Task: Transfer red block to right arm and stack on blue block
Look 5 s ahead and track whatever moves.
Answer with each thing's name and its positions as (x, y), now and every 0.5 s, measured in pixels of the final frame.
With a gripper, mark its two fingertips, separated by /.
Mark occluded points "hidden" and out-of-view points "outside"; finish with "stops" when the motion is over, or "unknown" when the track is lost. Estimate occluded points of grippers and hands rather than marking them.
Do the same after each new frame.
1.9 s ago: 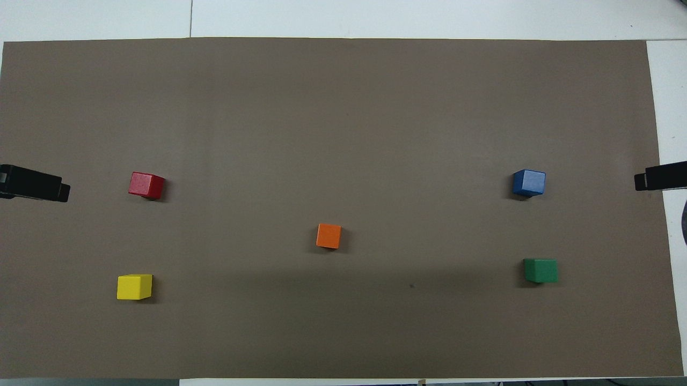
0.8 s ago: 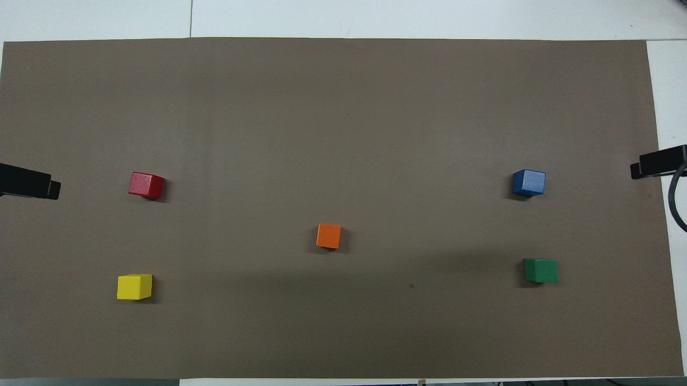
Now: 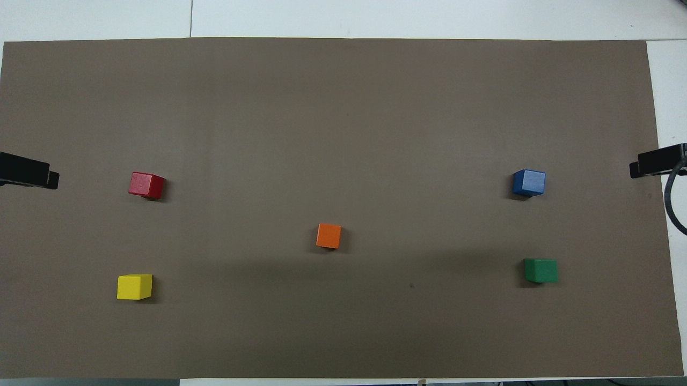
red block: (147, 186) (147, 186) (147, 186) (147, 186) (144, 183) (175, 179) (235, 203) (327, 214) (372, 243) (400, 268) (401, 277)
robot's left gripper: (62, 172)/outside (94, 164)/(41, 165) (134, 168)/(90, 170) (155, 177)/(116, 179) (159, 183)/(134, 184) (167, 158)/(144, 169) (287, 203)/(264, 228) (335, 195)/(330, 231) (387, 220)/(391, 255) (402, 251)/(403, 284) (403, 258)/(401, 290)
robot's right gripper: outside/(636, 170) outside/(638, 170) outside/(639, 170) outside/(641, 170) (642, 189)/(595, 188) (575, 196)/(554, 194) (516, 209)/(523, 215) (467, 249)/(494, 269) (429, 263)/(466, 284) (403, 273)/(440, 294) (397, 274)/(436, 296)

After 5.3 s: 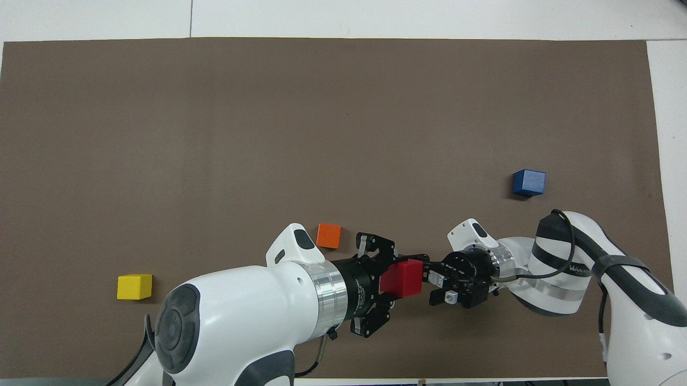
red block: (401, 278) (399, 282) (398, 284) (397, 284) (397, 284) (399, 283) (400, 278) (400, 262) (405, 249) (425, 241) (466, 231)
robot's left gripper: (403, 258)/(401, 290) (402, 261)/(398, 293) (400, 264)/(396, 296) (400, 264)/(396, 296) (400, 264)/(396, 296) (401, 262)/(393, 313) (384, 247)/(379, 302) (291, 176)/(290, 233) (166, 137)/(140, 185) (112, 175)/(52, 192) (94, 177)/(30, 187)
robot's right gripper: (392, 276)/(431, 298) (389, 283)/(413, 297) (387, 285)/(410, 300) (387, 285)/(410, 300) (387, 285)/(410, 300) (387, 283)/(411, 298) (389, 279)/(413, 294) (388, 267)/(408, 280) (396, 249)/(410, 262) (421, 249)/(426, 262) (477, 235)/(465, 246)

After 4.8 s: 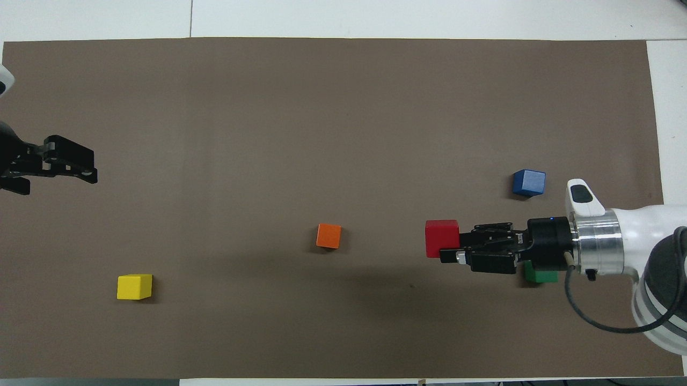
red block: (442, 238) (493, 223) (549, 210) (556, 189) (550, 174) (540, 174) stops
robot's left gripper: (90, 176)/(26, 187) (102, 188)/(37, 196) (90, 193)/(24, 200) (84, 190)/(16, 198) stops
robot's right gripper: (445, 243)/(441, 256) (513, 226)/(495, 236) (569, 215)/(542, 222) (574, 195)/(546, 200) (567, 182)/(540, 183) (559, 181)/(532, 181) (557, 181)/(530, 181) (555, 183)/(528, 183) (550, 183)/(525, 182) (553, 184)/(521, 182) (564, 186)/(522, 184)

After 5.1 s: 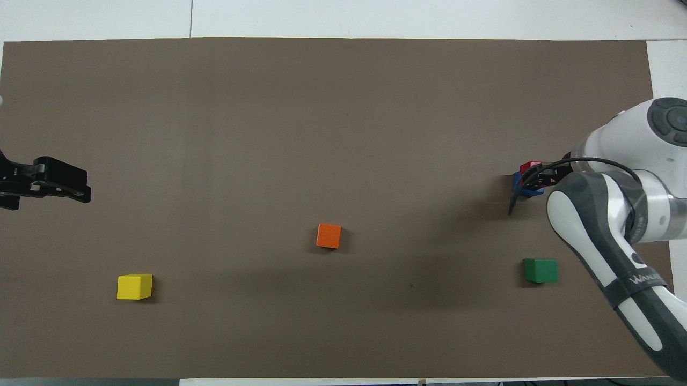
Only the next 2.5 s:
robot's right gripper: (572, 183)/(530, 183) (638, 176)/(585, 179) outside/(627, 189) outside/(649, 178) outside/(646, 167) outside/(646, 166)

